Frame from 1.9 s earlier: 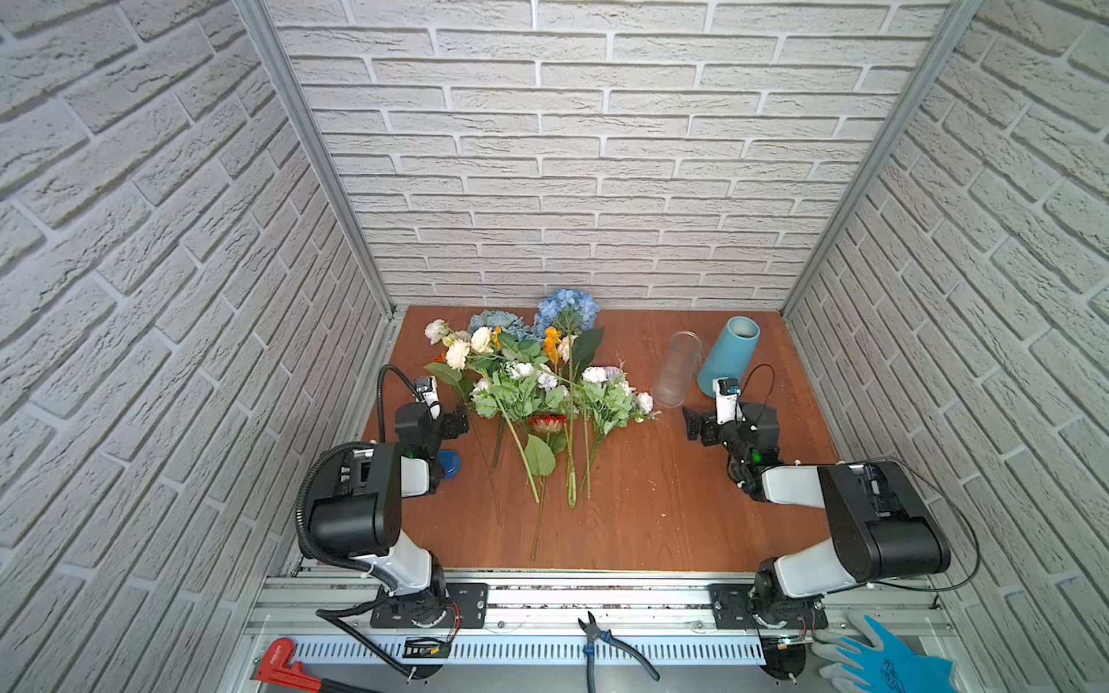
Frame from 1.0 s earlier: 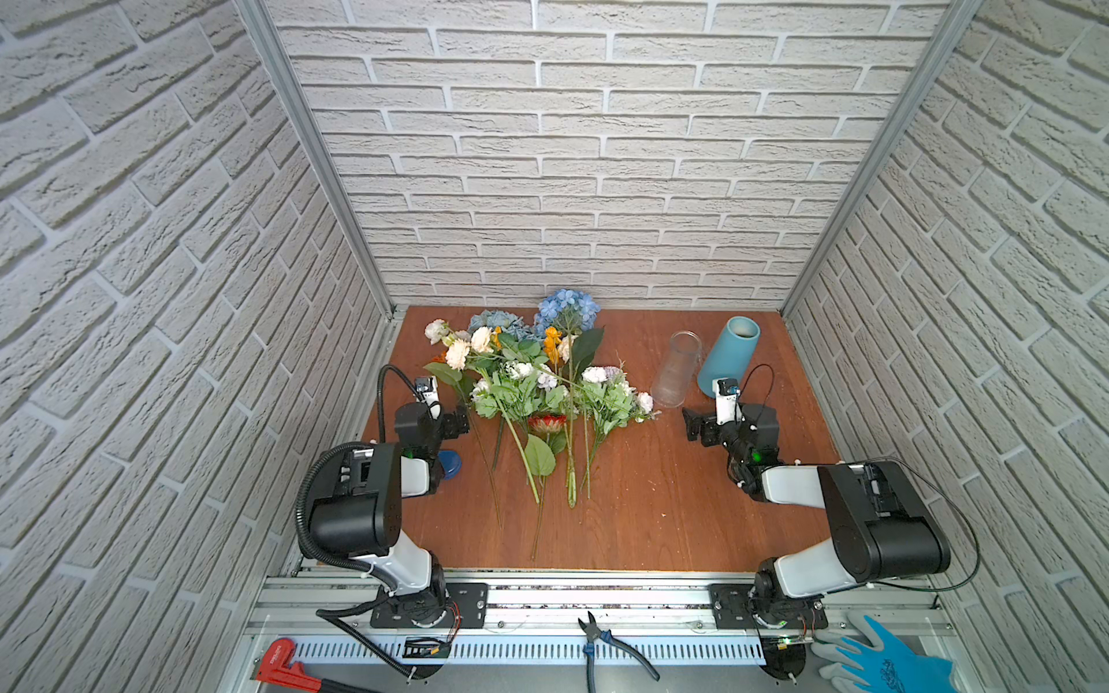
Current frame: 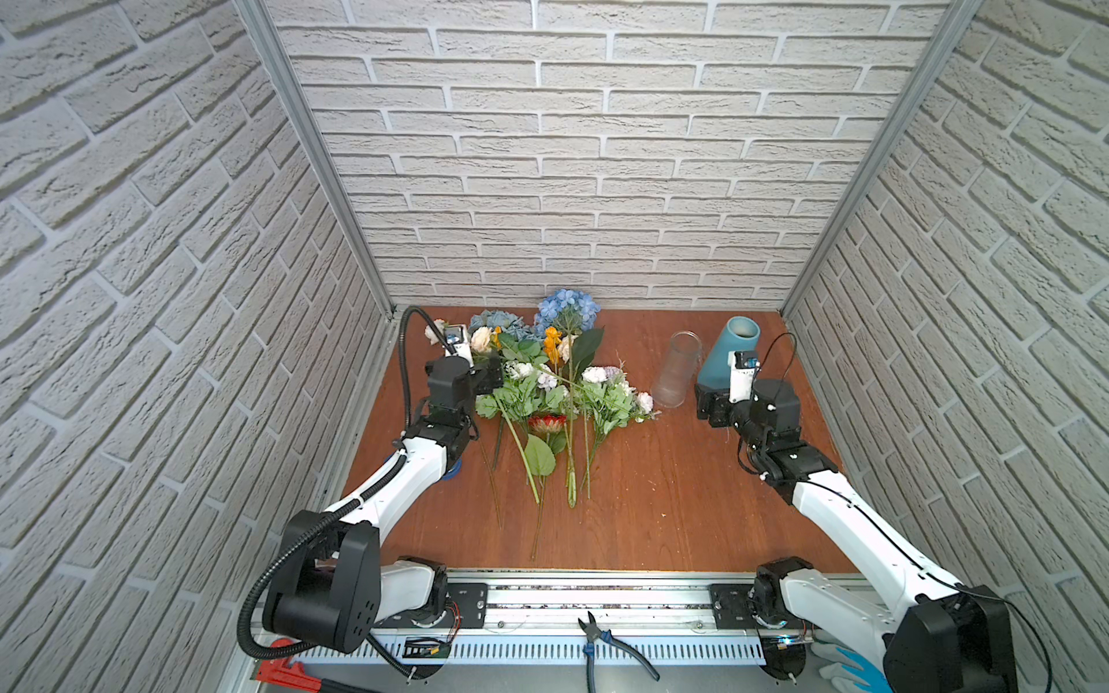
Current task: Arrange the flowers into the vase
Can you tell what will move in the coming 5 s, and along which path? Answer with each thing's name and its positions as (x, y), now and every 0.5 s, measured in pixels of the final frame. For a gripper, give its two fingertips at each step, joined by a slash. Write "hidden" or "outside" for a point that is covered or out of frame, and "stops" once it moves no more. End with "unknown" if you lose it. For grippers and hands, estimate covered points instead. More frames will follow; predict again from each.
clear glass vase: (677, 369) (677, 369) (677, 369) (677, 369) (692, 386) (680, 421) (645, 442) stops
robot's left gripper: (453, 357)/(495, 351) (522, 379)/(561, 379) (523, 381)/(561, 380) (519, 378)/(557, 378) (514, 374)/(554, 374) (514, 373)/(553, 372) (483, 370)/(521, 361) (467, 373)/(504, 360) (445, 372)/(477, 353) stops
robot's right gripper: (695, 384)/(732, 382) (670, 336)/(710, 339) (664, 344)/(703, 347) (666, 343)/(696, 344) (676, 349)/(705, 349) (689, 391)/(719, 392) (641, 416)/(670, 410) (626, 415)/(659, 405) (599, 362)/(632, 345) (555, 376)/(570, 360) (551, 379)/(560, 368)

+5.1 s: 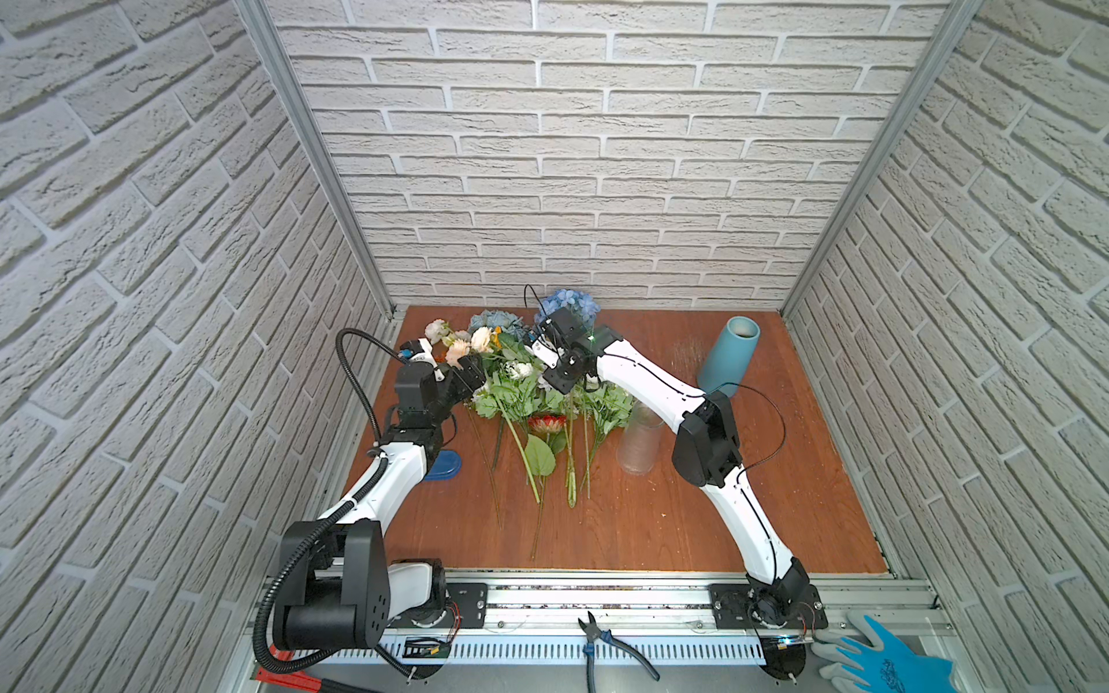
pale peach rose stem: (502, 362) (502, 362) (502, 360) (502, 359) (502, 359) (506, 350) (513, 336) (517, 309) (543, 253) (604, 230) (623, 278)
robot's left gripper: (452, 377)/(479, 356) (452, 377)/(479, 356) (449, 377)/(477, 356) (449, 377)/(477, 356) (450, 377)/(477, 356) (453, 380)/(480, 359) (453, 380)/(480, 359) (454, 380)/(481, 359) (487, 375)/(512, 358) (532, 377)/(557, 365) (535, 373)/(561, 364)
robot's right gripper: (551, 380)/(560, 369) (555, 377)/(559, 372) (556, 372)/(556, 372) (550, 359)/(553, 356) (549, 370)/(557, 362) (555, 379)/(557, 377) (557, 381)/(558, 380) (552, 353)/(553, 352) (567, 305)/(568, 304) (623, 314)/(624, 313) (625, 359)/(626, 358)

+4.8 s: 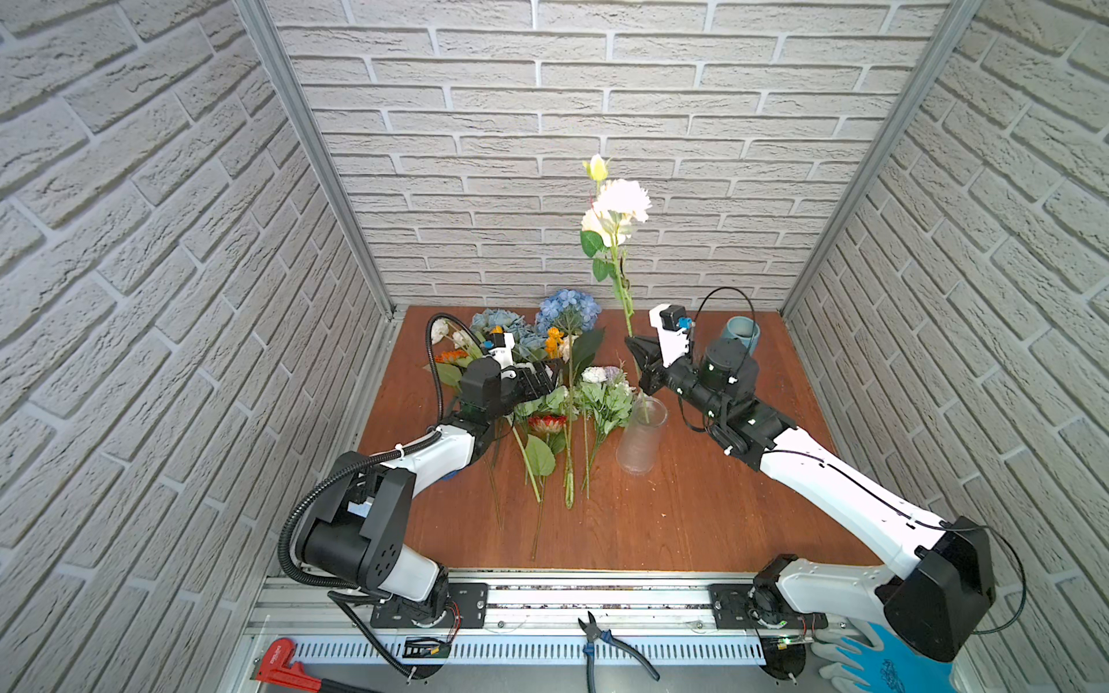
pale peach rose stem: (617, 262) (631, 303) (643, 319) (639, 327) (641, 342) (643, 352) (643, 352) (649, 344) stops
robot's left gripper: (536, 373)/(562, 363) (536, 372)/(564, 363) (544, 372)/(572, 365) (555, 362)/(584, 356) (566, 363)/(595, 358) (555, 362)/(586, 356) (499, 363)/(531, 351) (491, 375)/(523, 362) (489, 376)/(522, 363) (471, 384)/(505, 367) (446, 382)/(464, 365)
robot's right gripper: (624, 337)/(625, 336) (630, 375)/(632, 374) (634, 396)/(640, 392) (641, 400)/(642, 399) (644, 409)/(654, 403) (646, 430)/(678, 409) (638, 440)/(671, 422) (634, 430)/(662, 417) (635, 426)/(667, 413) (644, 433)/(681, 417) (671, 404)/(717, 397)

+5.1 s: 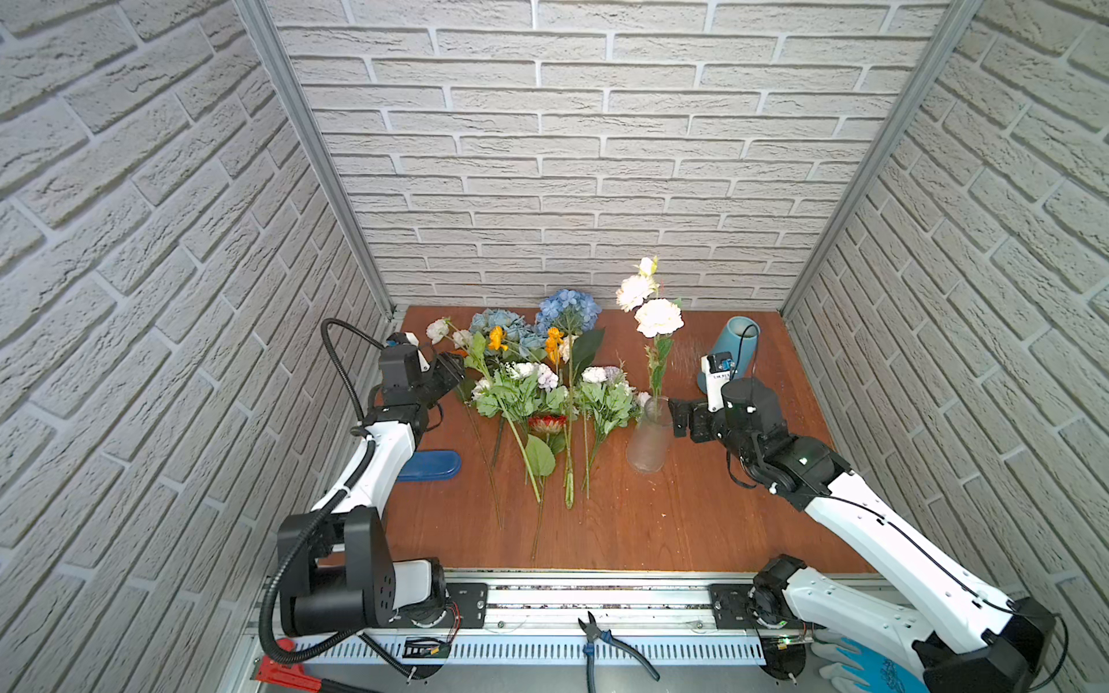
white ranunculus stem: (482, 392) (482, 392) (482, 392) (482, 392) (482, 392) (485, 388) (478, 359) (483, 287) (557, 204) (611, 177) (665, 187)
robot's left gripper: (447, 373)/(462, 358) (453, 342)/(462, 331) (466, 355)/(474, 345) (497, 384)/(507, 376) (503, 414)/(513, 408) (508, 414)/(512, 411) (504, 398)/(505, 397) (501, 343)/(502, 342) (569, 302)/(570, 302) (608, 274)/(609, 274) (667, 319)/(668, 320)
robot's right gripper: (670, 399)/(716, 393) (676, 389)/(722, 386) (676, 389)/(722, 386) (674, 390)/(719, 387) (674, 390)/(719, 388) (675, 389)/(721, 387) (675, 389)/(721, 387) (676, 387)/(721, 386) (685, 382)/(731, 386) (689, 381)/(735, 387) (698, 384)/(745, 392)

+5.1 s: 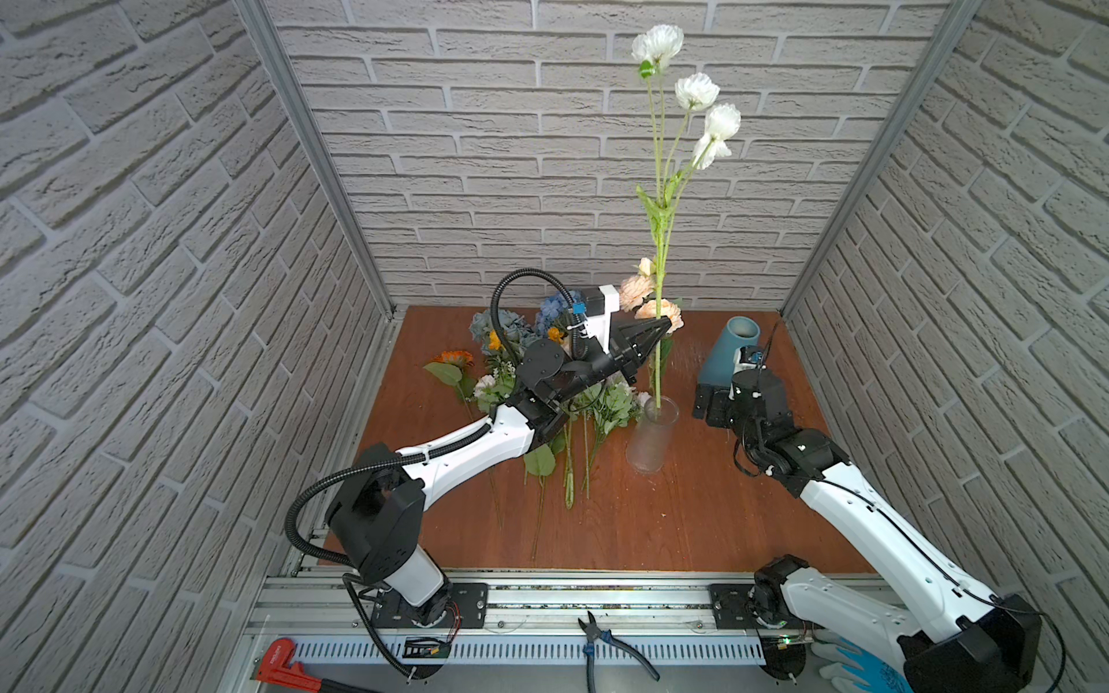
white ranunculus stem: (672, 191) (679, 257) (707, 324) (737, 337) (745, 335) stops
robot's left gripper: (669, 321)/(670, 322) (673, 354)/(673, 355) (665, 377)/(683, 392) (645, 373)/(674, 396) (586, 353)/(621, 364) (492, 363)/(526, 350) (469, 385)/(498, 364) (463, 400)/(489, 378) stops
robot's right gripper: (699, 385)/(745, 392) (703, 386)/(750, 393) (703, 386)/(749, 393) (705, 389)/(753, 395) (682, 392)/(722, 387) (627, 409)/(650, 399) (554, 403)/(567, 400) (554, 379)/(567, 377) (566, 365)/(578, 364) stops

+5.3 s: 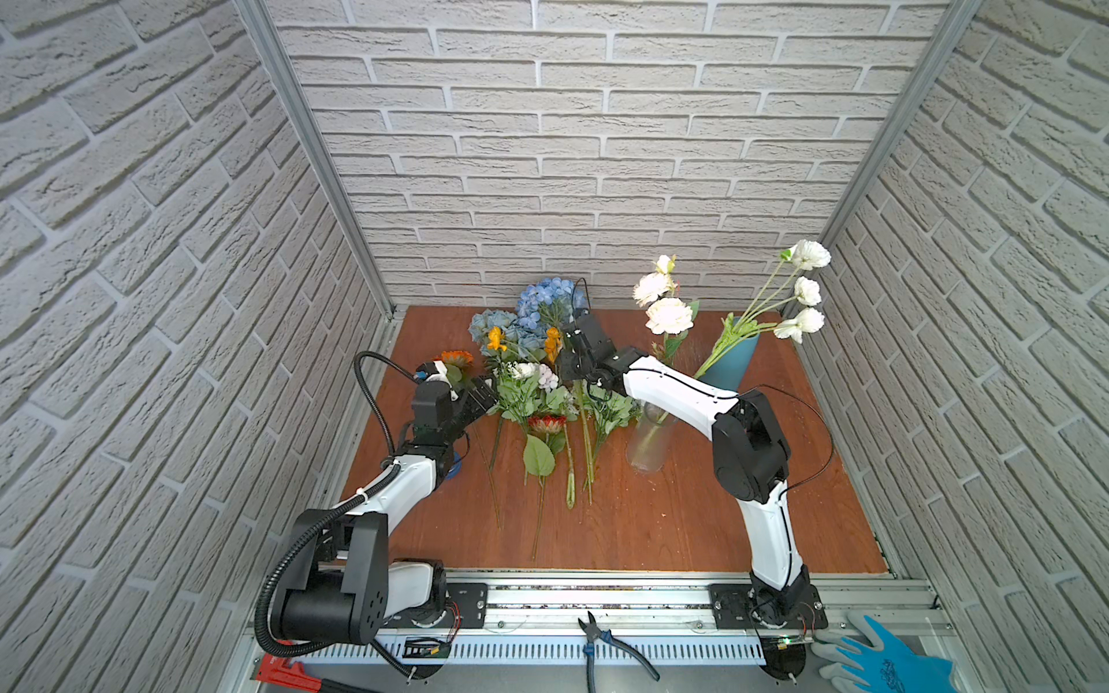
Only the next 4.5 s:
bright blue hydrangea stem: (561, 352) (556, 361) (558, 371) (561, 370) (563, 369) (564, 363) (554, 342) (546, 322) (551, 314) (555, 305)
robot's left gripper: (470, 399)/(494, 377) (470, 399)/(494, 377) (471, 398)/(495, 376) (471, 398)/(495, 376) (471, 398)/(495, 376) (471, 398)/(495, 376) (471, 398)/(495, 376) (482, 389)/(504, 368) (539, 347)/(560, 333) (567, 341)/(587, 329)
robot's right gripper: (567, 357)/(569, 357) (559, 381)/(560, 381) (556, 388)/(567, 387) (562, 400)/(573, 399) (564, 415)/(572, 415) (567, 415)/(570, 415) (565, 379)/(567, 379) (567, 347)/(569, 347) (578, 362)/(579, 361) (568, 374)/(570, 373)

